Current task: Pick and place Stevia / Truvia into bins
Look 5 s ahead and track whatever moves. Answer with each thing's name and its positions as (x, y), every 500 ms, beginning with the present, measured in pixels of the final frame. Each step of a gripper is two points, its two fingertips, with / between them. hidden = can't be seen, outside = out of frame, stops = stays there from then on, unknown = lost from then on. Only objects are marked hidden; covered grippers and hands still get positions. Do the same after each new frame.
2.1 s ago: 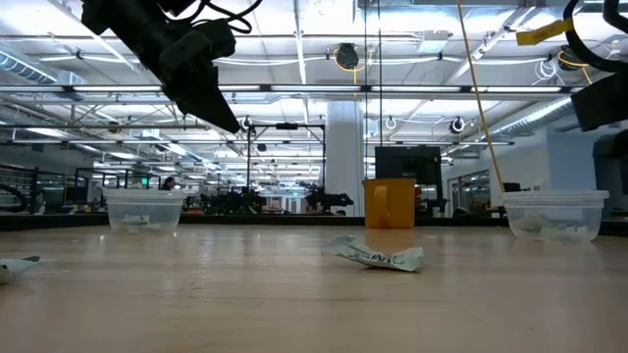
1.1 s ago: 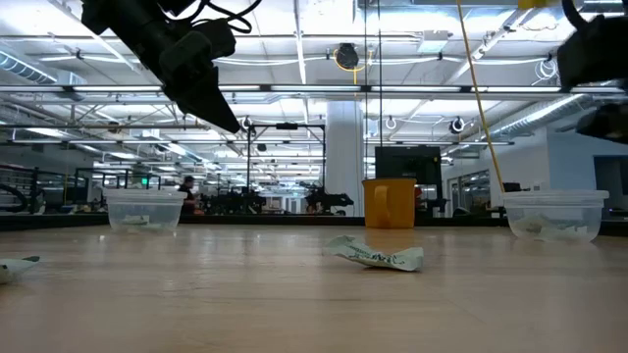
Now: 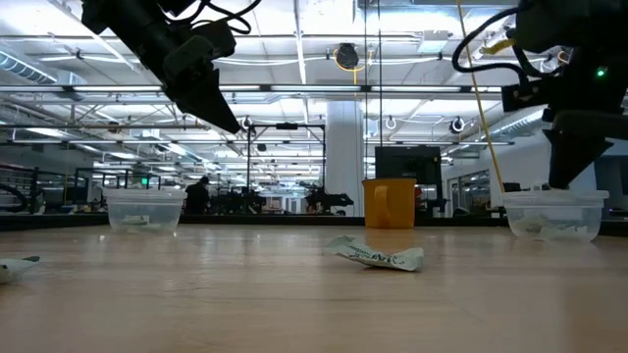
white sweetener packet: (557, 196) (548, 214) (545, 222) stops
white sweetener packet: (8, 270) (8, 270) (8, 270) (8, 270) (8, 270) (8, 270) (8, 270) (9, 268) (17, 256) (143, 110) (150, 130)
robot's left gripper: (238, 130)/(239, 129) (238, 130)/(239, 129) (239, 128)/(239, 127) (240, 101)/(239, 97) (130, 83)/(119, 74) (78, 182)/(63, 173) (20, 232)/outside (3, 282)/outside (9, 266)/(4, 266) (158, 115)/(157, 113) (158, 130)/(158, 130)
robot's right gripper: (557, 181)/(557, 181) (548, 190)/(547, 187) (513, 171)/(513, 170) (436, 109)/(437, 111) (426, 97)/(426, 100) (425, 113)/(425, 115) (419, 103)/(419, 104) (419, 102)/(419, 103) (419, 103)/(418, 104) (412, 98)/(412, 99) (410, 98)/(411, 100)

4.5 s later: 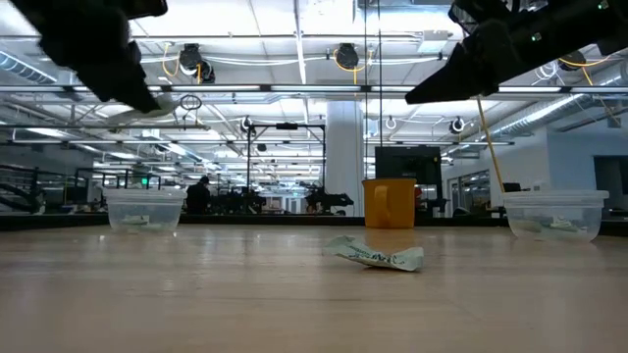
white sweetener packet: (143, 110) (150, 130) (154, 170) (153, 201) (148, 214) (145, 220) stops
white sweetener packet with green print: (374, 255) (374, 255) (374, 255) (374, 255) (374, 255) (374, 255) (374, 255) (374, 255) (367, 255) (364, 254) (361, 252)
robot's left gripper: (158, 115)/(157, 113) (158, 130)/(158, 130) (159, 168)/(161, 168) (160, 207)/(162, 208) (159, 209)/(161, 210) (156, 208)/(162, 212) (167, 191)/(172, 193) (247, 131)/(253, 128) (253, 127)/(258, 124) stops
robot's right gripper: (412, 98)/(412, 99) (410, 98)/(411, 100) (410, 98)/(411, 100) (411, 95)/(410, 97) (411, 95)/(410, 97) (417, 86)/(413, 90) (414, 86)/(395, 100) (383, 159)/(358, 173) (367, 244)/(348, 246) (372, 255)/(356, 254) (356, 244)/(355, 244)

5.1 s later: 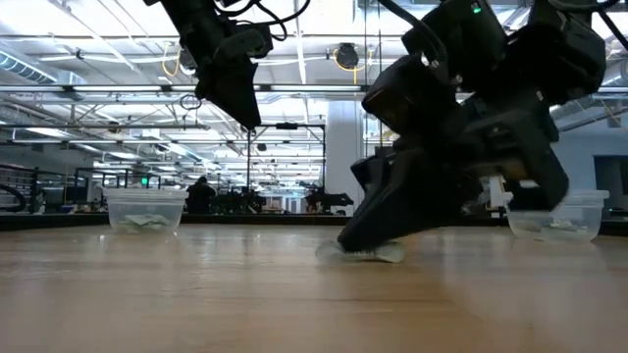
white sweetener packet with green print: (360, 252) (444, 166) (504, 152) (532, 185) (548, 206) (551, 213) (552, 219) stops
robot's left gripper: (253, 127)/(258, 124) (253, 127)/(258, 124) (253, 127)/(259, 124) (254, 127)/(259, 124) (254, 126)/(260, 123) (258, 124)/(263, 121) (250, 122)/(255, 119) (182, 40)/(184, 31) (101, 15)/(100, 2) (84, 10)/outside (139, 18)/(133, 4)
robot's right gripper: (355, 236)/(355, 236) (423, 132)/(423, 132) (495, 142)/(495, 142) (525, 174)/(525, 174) (540, 182)/(540, 182) (528, 164)/(526, 165) (549, 130)/(543, 137) (551, 17)/(540, 30) outside outside outside/(558, 5)

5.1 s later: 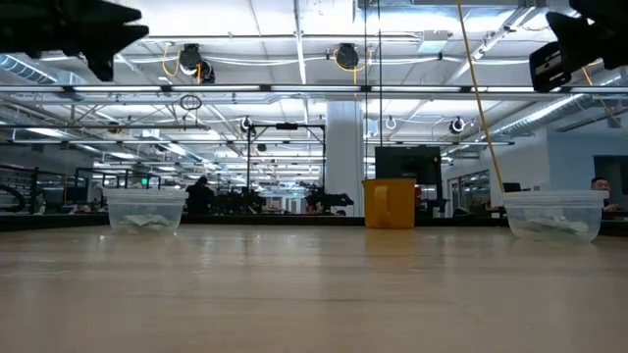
robot's left gripper: (148, 28)/(141, 13) (160, 74)/(154, 62) (161, 88)/(155, 76) stops
robot's right gripper: outside/(556, 14) (560, 26)/(543, 38) (558, 46)/(542, 58) (536, 80)/(524, 89) (535, 76)/(523, 85) stops

